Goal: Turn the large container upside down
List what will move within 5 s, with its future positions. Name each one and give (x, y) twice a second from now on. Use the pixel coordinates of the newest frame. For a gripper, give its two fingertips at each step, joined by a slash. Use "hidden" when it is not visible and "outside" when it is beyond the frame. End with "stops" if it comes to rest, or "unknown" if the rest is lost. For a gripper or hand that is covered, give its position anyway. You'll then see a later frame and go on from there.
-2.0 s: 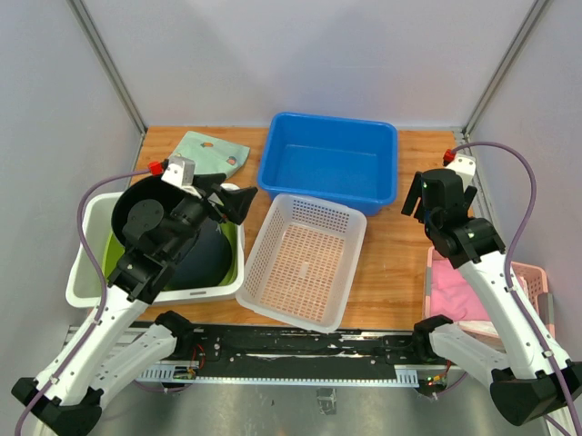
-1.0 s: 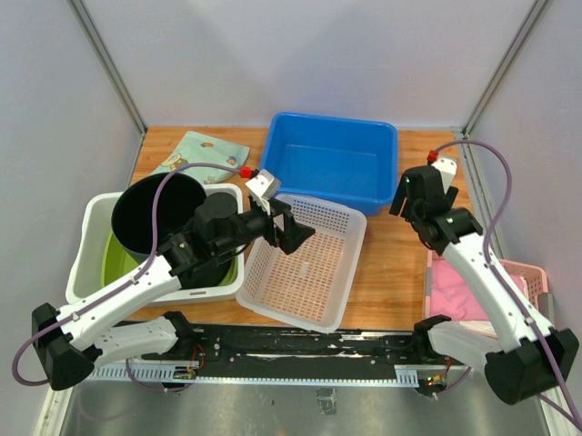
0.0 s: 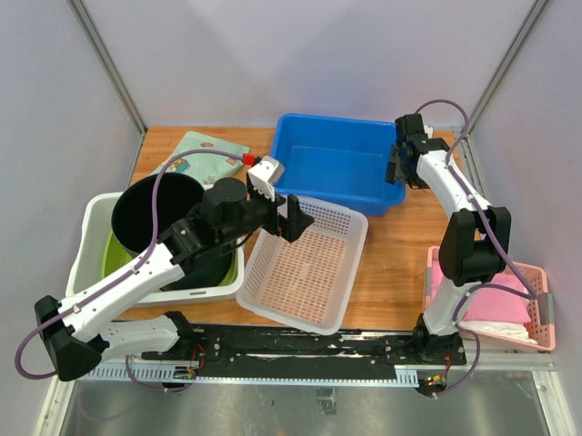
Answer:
blue plastic tub: (338, 163) (337, 163) (336, 163) (337, 163) (343, 158) (312, 148) (298, 132) (358, 138) (374, 164) (373, 172) (376, 166)
white perforated basket: (304, 263) (304, 263) (304, 263) (304, 263) (304, 263) (303, 264) (299, 274) stops
robot's left gripper: (286, 200)/(313, 217) (233, 155)/(269, 159) (210, 162)/(246, 163) (225, 175)/(257, 178) (228, 174)/(259, 179) (206, 154)/(240, 159) (201, 157)/(235, 162) (215, 158)/(248, 163) (228, 159)/(261, 164) (238, 164)/(270, 169) (252, 172)/(281, 177)
robot's right gripper: (396, 183)/(420, 187) (333, 159)/(359, 159) (271, 168)/(294, 166) (269, 163)/(281, 164) (273, 161)/(279, 162) (267, 120)/(273, 123) (295, 99)/(298, 103) (405, 99)/(405, 104) (442, 159)/(451, 178) (392, 159)/(412, 167) (386, 198)/(404, 204)

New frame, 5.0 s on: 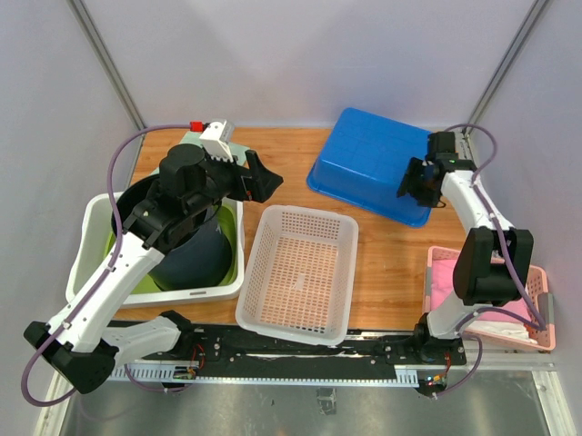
blue plastic tub: (376, 166) (379, 165) (379, 165) (399, 163) stops
white perforated basket: (299, 274) (299, 274) (299, 274) (299, 274) (299, 274) (299, 274) (300, 274) (336, 270) (336, 270) (334, 271) (291, 210)
robot's left gripper: (252, 172)/(282, 177) (253, 174)/(283, 178) (245, 177)/(275, 179) (248, 180)/(278, 183) (246, 179)/(276, 183) (249, 179)/(278, 183) (250, 183)/(279, 187) (254, 185)/(282, 190) (278, 234)/(305, 240) (291, 244)/(294, 245) (274, 168)/(278, 170)
robot's right gripper: (400, 196)/(418, 204) (344, 160)/(363, 162) (294, 164)/(310, 164) (331, 157)/(350, 158) (349, 223)/(370, 222) (390, 264)/(412, 261) (352, 261)/(374, 259) (381, 240)/(405, 237) (394, 226)/(421, 230) (395, 228)/(421, 232) (398, 225)/(424, 231)

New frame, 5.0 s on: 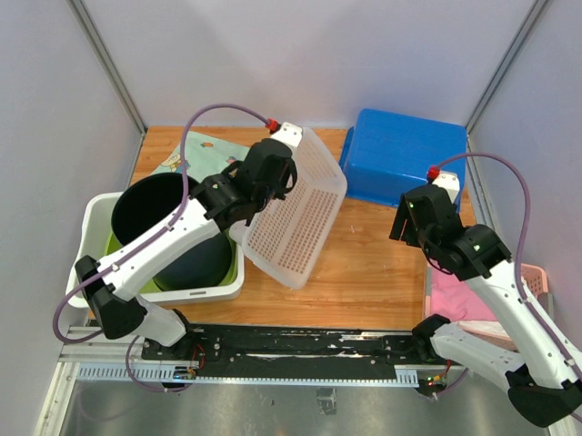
white perforated basket: (290, 209) (293, 213) (293, 219) (291, 221) (301, 222) (325, 229) (327, 219) (325, 222) (324, 223) (318, 219) (314, 218)
robot's left gripper: (277, 174)/(281, 176) (282, 175)/(286, 177) (289, 184)/(292, 186) (300, 189)/(304, 192) (333, 205)/(339, 209) (357, 213)/(370, 219) (326, 195)/(347, 202) (313, 199)/(335, 205) (308, 205)/(329, 210) (300, 204)/(321, 208) (220, 155)/(259, 156)
robot's right gripper: (398, 225)/(423, 230) (384, 235)/(406, 242) (345, 258)/(351, 261) (312, 250)/(313, 251) (299, 240)/(299, 241) (308, 243)/(309, 243) (323, 246)/(325, 247) (350, 258)/(357, 258) (361, 245)/(378, 246) (347, 207)/(361, 217) (317, 217)/(334, 220)

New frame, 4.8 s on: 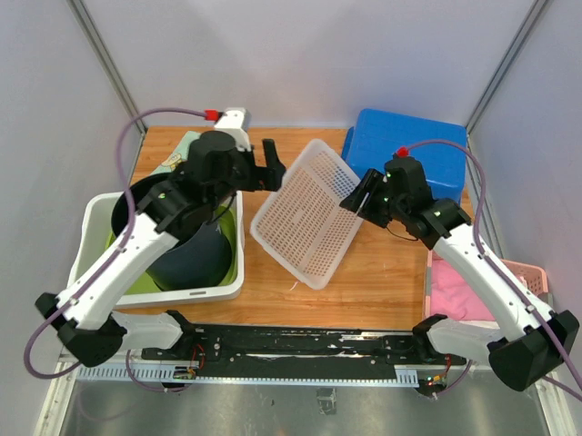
white perforated basket: (309, 214) (322, 223) (332, 230) (340, 228) (313, 226) (311, 223) (318, 245) (315, 260) (334, 263) (363, 267) (374, 268)
robot's left gripper: (248, 165)/(284, 167) (231, 172)/(268, 175) (228, 173)/(265, 176) (217, 173)/(254, 175) (223, 174)/(260, 176) (232, 166)/(268, 169) (248, 169)/(282, 173) (268, 209)/(299, 211) (294, 243)/(323, 244) (335, 259)/(361, 257) (342, 257)/(367, 255)
robot's right gripper: (341, 204)/(357, 213) (321, 236)/(338, 236) (319, 227)/(338, 226) (281, 236)/(292, 234) (276, 215)/(280, 216) (302, 198)/(303, 200) (346, 212)/(351, 222) (376, 239)/(391, 247) (403, 228)/(421, 235) (412, 235)/(430, 242) (415, 219)/(430, 228)

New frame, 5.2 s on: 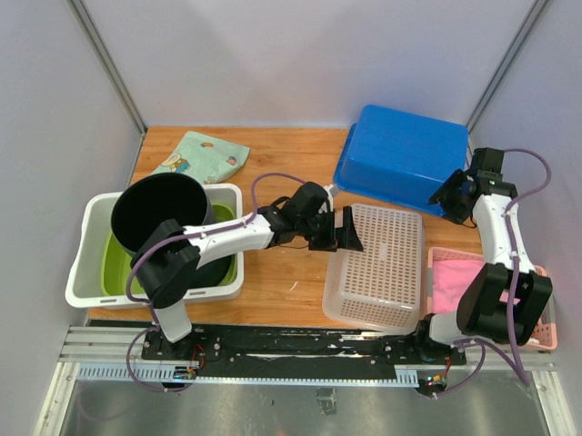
blue plastic tub: (403, 160) (407, 154) (412, 148) stops
large dark cylindrical bin: (173, 232) (173, 232) (173, 232) (173, 232) (170, 232) (158, 214) (141, 143) (273, 138) (296, 143) (308, 147) (304, 152)
robot's left gripper: (336, 249)/(362, 247) (317, 205)/(342, 201) (294, 179)/(321, 177) (222, 158)/(258, 155) (198, 216)/(222, 214) (200, 193)/(202, 193) (171, 131)/(173, 131) (274, 113)/(275, 113) (295, 125)/(296, 125) (290, 124)/(291, 124) (280, 141)/(282, 138)
robot's right gripper: (430, 204)/(443, 216) (435, 181)/(444, 190) (432, 160)/(445, 169) (356, 191)/(371, 193) (366, 194)/(382, 196) (368, 195)/(382, 197) (368, 201)/(381, 204) (385, 196)/(401, 200) (384, 198)/(401, 201) (358, 163)/(372, 171) (346, 155)/(351, 161)

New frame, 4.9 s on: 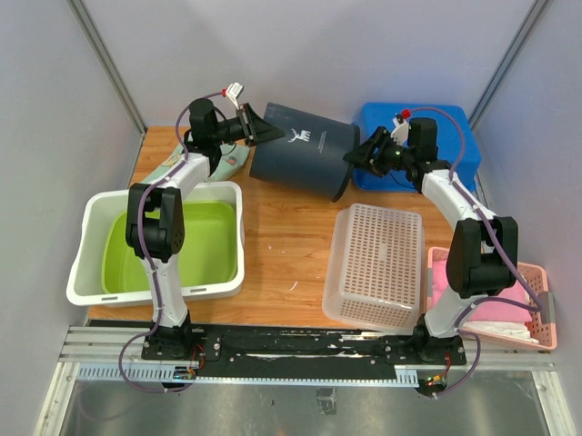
blue plastic tub: (414, 148) (414, 148) (416, 148) (418, 149) (418, 149) (418, 149) (418, 149) (418, 149) (424, 149) stops
large dark cylindrical bin: (305, 151) (299, 161) (310, 155) (320, 153) (315, 153) (312, 152) (311, 152) (314, 148) (329, 119) (333, 113) (333, 113)
robot's left gripper: (283, 135)/(284, 133) (277, 155)/(282, 149) (268, 160)/(281, 151) (249, 163)/(267, 153) (236, 163)/(256, 152) (238, 174)/(258, 163) (225, 158)/(248, 148) (192, 162)/(220, 150) (179, 177)/(209, 165) (177, 223)/(208, 211) (205, 243)/(233, 233)
robot's right gripper: (346, 157)/(353, 164) (340, 152)/(341, 154) (338, 143)/(339, 144) (333, 143)/(334, 143) (296, 147)/(298, 146) (274, 154)/(291, 141) (307, 195)/(323, 187) (280, 198)/(290, 195) (302, 149)/(313, 147) (283, 156)/(297, 151) (317, 200)/(332, 194)

